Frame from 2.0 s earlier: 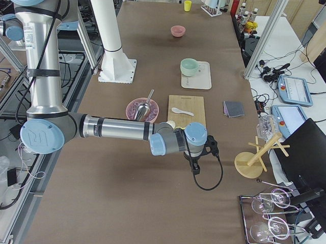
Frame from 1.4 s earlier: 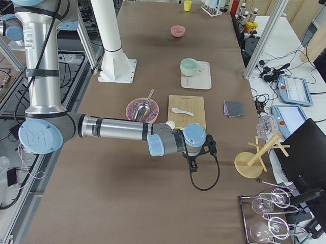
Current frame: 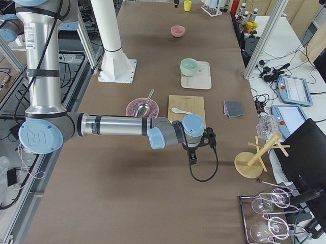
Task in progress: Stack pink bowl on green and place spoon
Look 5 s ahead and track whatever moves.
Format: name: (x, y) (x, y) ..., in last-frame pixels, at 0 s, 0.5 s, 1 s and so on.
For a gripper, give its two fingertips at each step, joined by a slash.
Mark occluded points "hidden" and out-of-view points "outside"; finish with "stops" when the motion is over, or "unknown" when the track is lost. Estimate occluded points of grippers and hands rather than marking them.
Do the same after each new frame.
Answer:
small pink bowl: (178, 31) (177, 31) (177, 32) (178, 33) (186, 37) (189, 45) (187, 53) (186, 56) (185, 57) (187, 59) (189, 62)
left gripper: (176, 8)/(176, 6) (177, 16)/(177, 14) (177, 24)/(177, 22) (179, 31)/(179, 29) (187, 34)/(187, 33) (188, 43)/(188, 41) (185, 51)/(185, 49) (184, 53)/(184, 52) (184, 54)/(184, 53) (186, 55)/(186, 53) (188, 56)/(188, 54)
right gripper: (193, 164)/(193, 161) (193, 158)/(193, 155) (194, 152)/(194, 149) (193, 144)/(193, 141) (190, 129)/(190, 126) (188, 118)/(188, 115) (189, 115)/(189, 113) (188, 115)/(188, 113) (187, 114)/(187, 113) (187, 112)/(187, 110) (187, 108)/(187, 107)

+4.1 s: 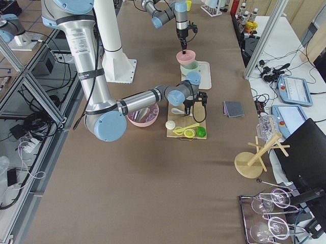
small pink bowl: (185, 57) (187, 60) (190, 62) stops
white spoon: (181, 112) (181, 109) (181, 105) (186, 84) (191, 63) (193, 56) (193, 60) (192, 65) stops
left gripper: (184, 54)/(184, 53) (186, 55)/(186, 53) (188, 55)/(188, 53) (187, 45)/(187, 43) (186, 34)/(186, 32) (185, 26)/(185, 24) (184, 20)/(184, 18) (183, 13)/(183, 12) (180, 10)/(180, 8) (177, 7)/(177, 6) (175, 5)/(175, 4)
right gripper: (187, 114)/(187, 113) (187, 111)/(187, 110) (187, 107)/(187, 106) (191, 87)/(191, 85) (195, 66)/(195, 65) (197, 67)/(197, 66) (197, 88)/(197, 86) (197, 109)/(197, 106) (197, 128)/(197, 125) (197, 147)/(197, 144) (198, 161)/(198, 158)

